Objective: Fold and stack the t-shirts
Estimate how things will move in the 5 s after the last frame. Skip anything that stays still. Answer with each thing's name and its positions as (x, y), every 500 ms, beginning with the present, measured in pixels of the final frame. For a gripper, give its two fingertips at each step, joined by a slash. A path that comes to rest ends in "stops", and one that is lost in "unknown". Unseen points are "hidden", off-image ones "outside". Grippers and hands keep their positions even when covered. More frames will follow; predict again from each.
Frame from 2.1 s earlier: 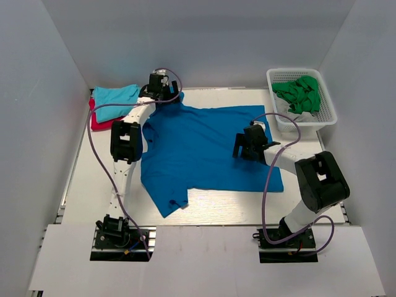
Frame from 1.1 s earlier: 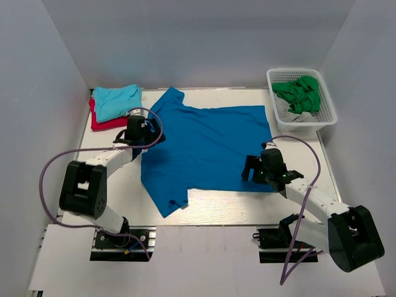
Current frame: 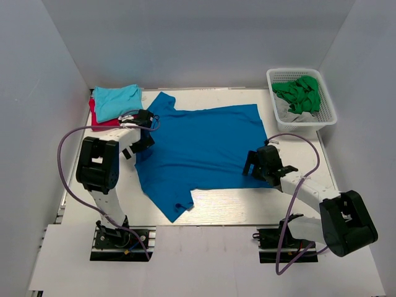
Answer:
blue t-shirt: (202, 153) (202, 153) (202, 150) (202, 144) (202, 141) (202, 141) (202, 141) (202, 142) (201, 143) (200, 144) (200, 146)
robot's left gripper: (128, 157)/(144, 148) (134, 137)/(153, 128) (155, 130)/(172, 125) (160, 114)/(177, 112) (148, 130)/(167, 126) (151, 196)/(167, 188) (157, 198)/(175, 192) (158, 201)/(173, 196) (163, 201)/(163, 200) (155, 207)/(156, 207) (155, 206)/(156, 205)
robot's right gripper: (245, 170)/(263, 174) (243, 168)/(261, 172) (236, 152)/(254, 156) (234, 140)/(251, 145) (245, 143)/(262, 148) (253, 161)/(270, 169) (256, 164)/(273, 172) (258, 164)/(275, 172) (259, 165)/(277, 173) (263, 171)/(280, 180) (265, 177)/(276, 183)

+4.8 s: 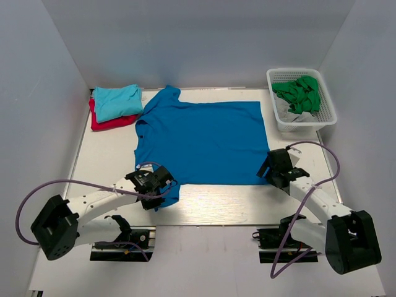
blue t-shirt: (200, 145) (200, 147) (200, 151) (200, 146) (200, 141) (200, 136) (200, 134) (199, 132) (200, 133) (200, 142) (197, 163)
robot's left gripper: (155, 206)/(155, 206) (154, 210)/(155, 209) (158, 209)/(159, 209) (163, 174)/(164, 174) (158, 148)/(159, 148) (155, 135)/(156, 135) (147, 131)/(159, 125) (144, 132)/(161, 124) (145, 154)/(163, 146) (143, 166)/(160, 157) (137, 196)/(153, 183)
robot's right gripper: (263, 173)/(279, 182) (270, 183)/(270, 183) (268, 188)/(268, 188) (266, 173)/(266, 173) (264, 156)/(264, 156) (261, 142)/(261, 142) (257, 130)/(262, 132) (243, 130)/(260, 135) (243, 143)/(260, 148) (251, 155)/(267, 162) (249, 172)/(266, 178)

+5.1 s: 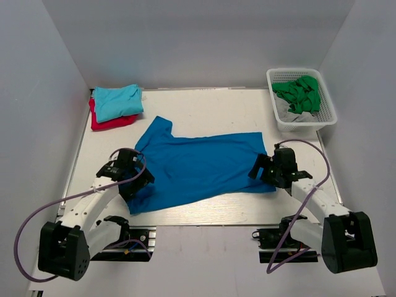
blue t-shirt: (197, 167) (197, 167) (197, 167) (197, 167) (197, 167) (197, 168) (197, 168) (197, 170) (199, 176) stops
robot's left gripper: (136, 196)/(152, 182) (139, 149)/(157, 139) (151, 121)/(168, 115) (153, 119)/(162, 116) (156, 118)/(156, 118) (154, 123)/(154, 123) (152, 127)/(152, 127) (143, 134)/(143, 134) (139, 164)/(139, 164) (135, 163)/(135, 163) (142, 189)/(142, 189)
robot's right gripper: (250, 174)/(267, 180) (254, 150)/(273, 155) (252, 138)/(270, 143) (255, 137)/(274, 142) (257, 135)/(275, 140) (252, 131)/(268, 136) (259, 132)/(259, 132) (261, 133)/(261, 133) (267, 139)/(267, 139) (268, 131)/(268, 131) (268, 135)/(268, 135)

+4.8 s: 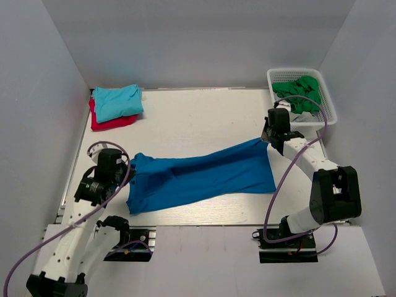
blue t-shirt: (200, 177) (199, 180) (199, 181) (199, 181) (199, 180) (199, 170) (197, 156) stops
robot's left gripper: (134, 171)/(134, 171) (146, 201)/(146, 201) (138, 206)/(153, 189) (146, 180)/(162, 166) (143, 180)/(159, 167) (154, 146)/(170, 135) (190, 102)/(200, 90) (208, 103)/(217, 93) (194, 89)/(209, 82) (163, 147)/(181, 140) (156, 196)/(173, 188)
robot's right gripper: (267, 135)/(267, 135) (268, 144)/(268, 144) (268, 149)/(282, 155) (247, 141)/(264, 145) (245, 155)/(261, 162) (238, 167)/(254, 172) (195, 209)/(209, 202) (180, 224)/(190, 212) (189, 223)/(200, 210) (207, 223)/(220, 216) (207, 219)/(222, 216)

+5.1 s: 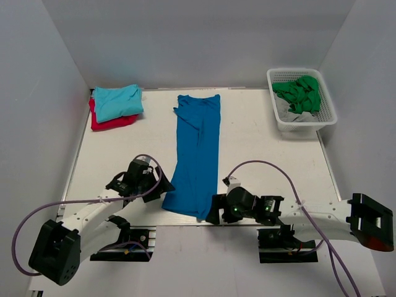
blue t-shirt: (195, 158) (195, 158) (195, 158) (195, 158) (196, 152) (196, 142) (196, 137) (197, 135) (197, 133) stops
robot's left gripper: (160, 197)/(174, 189) (165, 205)/(175, 199) (167, 211)/(168, 210) (166, 213)/(166, 213) (173, 195)/(173, 195) (181, 164)/(181, 164) (183, 142)/(183, 142) (183, 134)/(183, 134) (184, 131)/(186, 130) (168, 122)/(187, 115) (161, 172)/(179, 168)
robot's right gripper: (206, 218)/(221, 216) (200, 216)/(215, 214) (206, 214)/(214, 214) (209, 216)/(209, 216) (213, 198)/(213, 198) (213, 171)/(213, 171) (214, 148)/(214, 148) (212, 137)/(212, 137) (213, 133)/(213, 133) (210, 123)/(227, 125) (211, 167)/(227, 168)

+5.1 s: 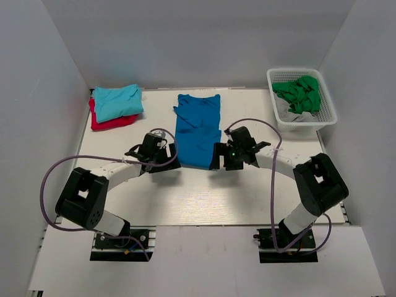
blue t-shirt: (197, 132) (197, 132) (198, 130) (199, 130) (202, 133) (203, 133) (204, 133) (204, 134) (204, 134) (207, 140) (207, 140)
robot's left gripper: (163, 169)/(180, 166) (174, 163)/(179, 163) (179, 160)/(179, 160) (172, 160)/(172, 160) (181, 173)/(184, 173) (179, 162)/(185, 163) (175, 165)/(192, 169) (175, 163)/(192, 165) (179, 163)/(189, 162) (188, 170)/(188, 170) (176, 163)/(193, 162)
robot's right gripper: (210, 168)/(225, 168) (210, 166)/(217, 166) (212, 165)/(215, 164) (219, 161)/(219, 161) (221, 166)/(221, 166) (223, 166)/(223, 166) (225, 168)/(225, 168) (225, 167)/(225, 167) (226, 167)/(226, 167) (228, 176)/(228, 176) (229, 175)/(229, 175)

